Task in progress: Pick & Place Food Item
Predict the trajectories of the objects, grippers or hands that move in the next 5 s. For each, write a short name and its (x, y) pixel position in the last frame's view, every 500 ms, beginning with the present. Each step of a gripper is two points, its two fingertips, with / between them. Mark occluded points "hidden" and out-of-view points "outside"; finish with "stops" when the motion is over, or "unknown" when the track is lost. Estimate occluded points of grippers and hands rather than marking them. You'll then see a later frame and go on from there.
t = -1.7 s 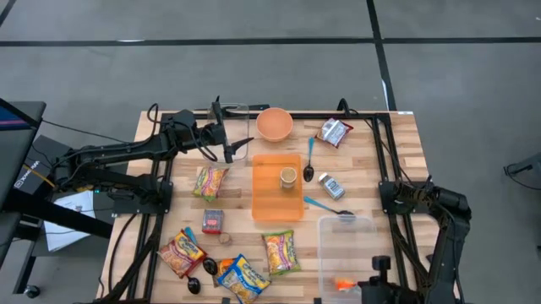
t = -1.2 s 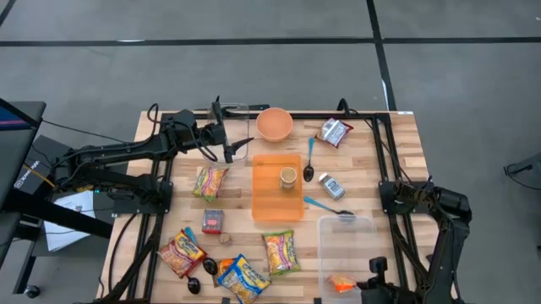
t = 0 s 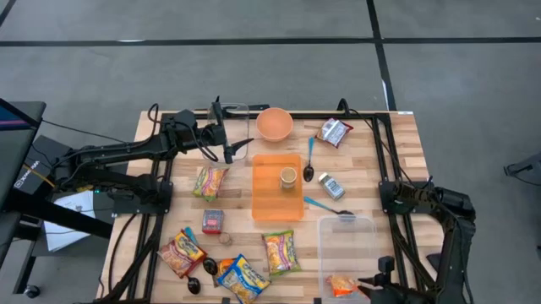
white-capped spice bottle: (331, 186) (331, 186) (331, 186) (331, 186) (331, 186) (331, 186) (331, 186) (331, 186) (331, 186) (324, 183) (317, 180)
robot's left gripper: (250, 116)/(254, 138) (250, 116)/(254, 138) (249, 118)/(253, 140) (249, 122)/(251, 143) (248, 121)/(250, 142) (248, 121)/(250, 142) (248, 121)/(250, 142) (248, 121)/(250, 142) (248, 121)/(250, 142) (248, 122)/(250, 143) (259, 148)/(255, 169)
robot's right gripper: (358, 285)/(358, 279) (337, 253)/(339, 247) (323, 185)/(326, 180) (326, 154)/(335, 145) (327, 171)/(340, 157) (328, 186)/(340, 175) (327, 190)/(339, 179) (329, 195)/(341, 184) (331, 196)/(338, 190) (331, 189)/(338, 183) (325, 188)/(330, 179)

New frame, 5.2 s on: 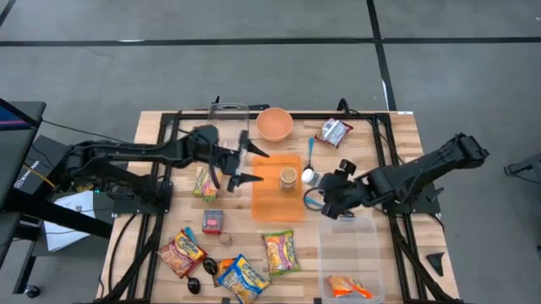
white-capped spice bottle: (314, 179) (308, 181) (299, 182) (296, 182) (295, 180) (294, 179) (280, 172) (267, 167) (272, 172) (274, 178) (275, 179)
robot's left gripper: (271, 158)/(265, 179) (297, 170)/(289, 189) (297, 178)/(288, 197) (298, 171)/(290, 191) (296, 173)/(291, 187) (296, 173)/(291, 185) (279, 161)/(275, 172) (270, 159)/(269, 171) (276, 166)/(275, 177) (277, 172)/(276, 182) (278, 173)/(277, 183)
robot's right gripper: (320, 190)/(324, 179) (315, 191)/(320, 179) (307, 190)/(310, 178) (302, 189)/(306, 177) (302, 188)/(305, 176) (300, 187)/(304, 174) (305, 185)/(314, 164) (320, 180)/(334, 162) (328, 184)/(343, 166) (327, 188)/(342, 170) (326, 188)/(341, 170)

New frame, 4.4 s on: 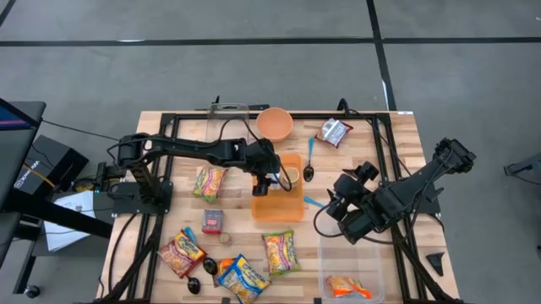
robot's left gripper: (277, 171)/(276, 182) (278, 173)/(277, 183) (281, 167)/(280, 185) (275, 153)/(272, 175) (229, 156)/(230, 177) (202, 162)/(215, 176) (199, 173)/(211, 180) (205, 177)/(216, 184) (206, 181)/(216, 188) (209, 186)/(213, 189) (211, 186)/(211, 186)
robot's right gripper: (328, 188)/(342, 170) (327, 188)/(341, 170) (327, 190)/(341, 172) (327, 190)/(341, 172) (329, 192)/(343, 174) (334, 195)/(347, 176) stops

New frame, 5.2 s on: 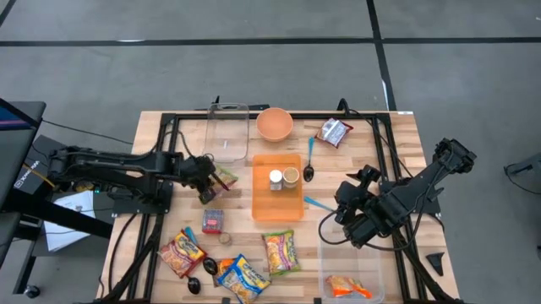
green and pink snack bag: (217, 182) (230, 203) (242, 218) (255, 216) (264, 215) (264, 215) (267, 214) (281, 213) (296, 211) (314, 213) (325, 212)
robot's left gripper: (213, 184)/(213, 184) (225, 203)/(225, 203) (238, 215)/(238, 216) (252, 214)/(252, 214) (261, 210)/(261, 210) (261, 211)/(261, 211) (261, 211)/(261, 211) (263, 186)/(259, 191) (244, 161)/(237, 176) (234, 156)/(229, 171) (235, 161)/(230, 174)
robot's right gripper: (335, 195)/(346, 175) (329, 190)/(340, 169) (301, 208)/(304, 184) (283, 217)/(275, 193) (277, 225)/(268, 205) (277, 221)/(269, 204) (273, 213)/(273, 213) (278, 214)/(278, 214) (299, 203)/(299, 203) (322, 204)/(322, 204) (340, 216)/(340, 216)

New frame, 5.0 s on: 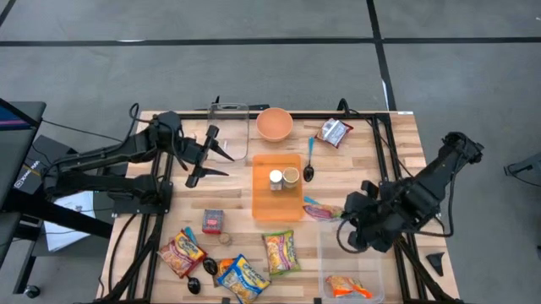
green and pink snack bag: (325, 212) (334, 220) (336, 238) (338, 251) (342, 259) (345, 267) (345, 272) stops
robot's right gripper: (340, 216)/(340, 216) (346, 225)/(346, 225) (353, 238)/(353, 238) (357, 252)/(357, 252) (364, 256)/(364, 256) (359, 262)/(359, 262) (354, 271)/(354, 271) (352, 273)/(352, 273) (355, 273)/(356, 271) (354, 276)/(356, 269) (348, 268)/(351, 255)

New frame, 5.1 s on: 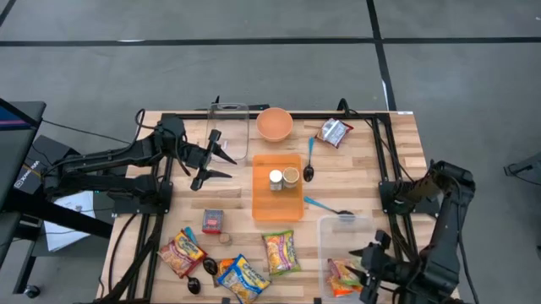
robot's left gripper: (237, 164)/(233, 176) (237, 164)/(233, 176) (238, 163)/(234, 174) (239, 175)/(234, 187) (235, 226)/(233, 235) (238, 248)/(238, 257) (240, 257)/(238, 266) (240, 261)/(238, 267) (244, 258)/(243, 262) (246, 262)/(243, 268) (241, 267)/(241, 267)
robot's right gripper: (344, 265)/(348, 252) (314, 258)/(317, 245) (303, 255)/(304, 241) (317, 257)/(317, 244) (328, 255)/(327, 241) (332, 250)/(330, 236) stops

